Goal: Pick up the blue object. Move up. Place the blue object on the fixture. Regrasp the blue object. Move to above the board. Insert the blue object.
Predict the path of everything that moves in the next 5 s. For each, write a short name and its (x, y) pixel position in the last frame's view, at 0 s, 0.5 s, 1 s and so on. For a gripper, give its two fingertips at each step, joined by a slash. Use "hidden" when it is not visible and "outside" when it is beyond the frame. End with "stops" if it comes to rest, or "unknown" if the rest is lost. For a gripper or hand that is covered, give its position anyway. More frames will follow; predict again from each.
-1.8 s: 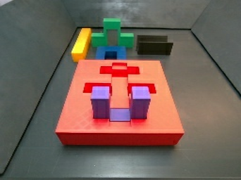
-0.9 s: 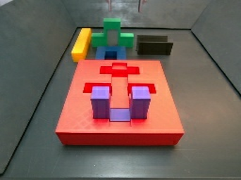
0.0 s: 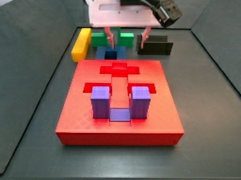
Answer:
blue U-shaped block: (111, 56) (111, 56) (111, 56) (111, 56) (112, 56) (112, 55) (112, 51) (111, 47) (110, 43) (122, 35) (139, 26)
gripper: (141, 46)/(114, 47) (139, 56)/(113, 56) (136, 61)/(111, 61) (129, 63)/(117, 63) (129, 63)/(118, 63) (128, 62)/(117, 62) (127, 62)/(116, 62) (128, 48)/(116, 49) (128, 49)/(116, 49) (141, 39)/(128, 39) (160, 24)/(146, 25)

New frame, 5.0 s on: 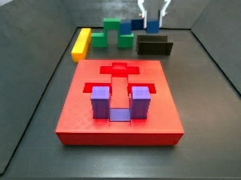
blue U-shaped block: (139, 26) (149, 21) (158, 17) (164, 14) (165, 18) (164, 27) (162, 32) (160, 37) (158, 39) stops
gripper: (160, 24)/(146, 25) (175, 16)/(160, 17) (182, 12)/(167, 13) (186, 6)/(172, 7) (185, 13)/(172, 14) (182, 22)/(171, 23) (180, 27)/(168, 28) (179, 32)/(168, 33) (185, 32)/(161, 34) (190, 30)/(165, 31) (195, 24)/(170, 23)

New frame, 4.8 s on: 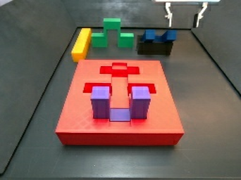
gripper: (195, 26)/(170, 26) (195, 22)/(169, 21) (202, 22)/(175, 22) (206, 20)/(177, 21) (203, 16)/(174, 17) (198, 22)/(171, 22) (194, 32)/(168, 30) (187, 36)/(163, 33) (185, 38)/(161, 36) (177, 37)/(167, 36) (176, 37)/(166, 36)

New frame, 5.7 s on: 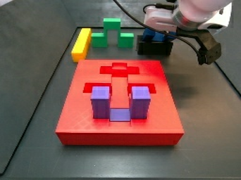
blue U-shaped block: (159, 35) hidden hidden hidden hidden hidden (94, 0) (110, 0) (137, 5) (133, 32) (128, 41)
gripper: (176, 35)/(165, 33) outside outside outside outside outside outside outside outside (159, 21)/(141, 20) (155, 26)/(138, 27)

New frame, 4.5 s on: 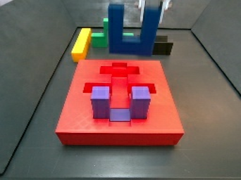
blue U-shaped block: (133, 32) (128, 41) (122, 48) (117, 51) (119, 52) (124, 52) (124, 54) (119, 57) (120, 62) (121, 65) (121, 65)
gripper: (159, 21)/(141, 20) (155, 26)/(138, 27) (145, 40)/(128, 41) (140, 41)/(123, 42) (142, 43)/(126, 44) (151, 45)/(135, 45) (147, 44)/(131, 44) (142, 49)/(126, 48) (143, 60)/(128, 60) (143, 60)/(128, 59) (143, 63)/(128, 62)

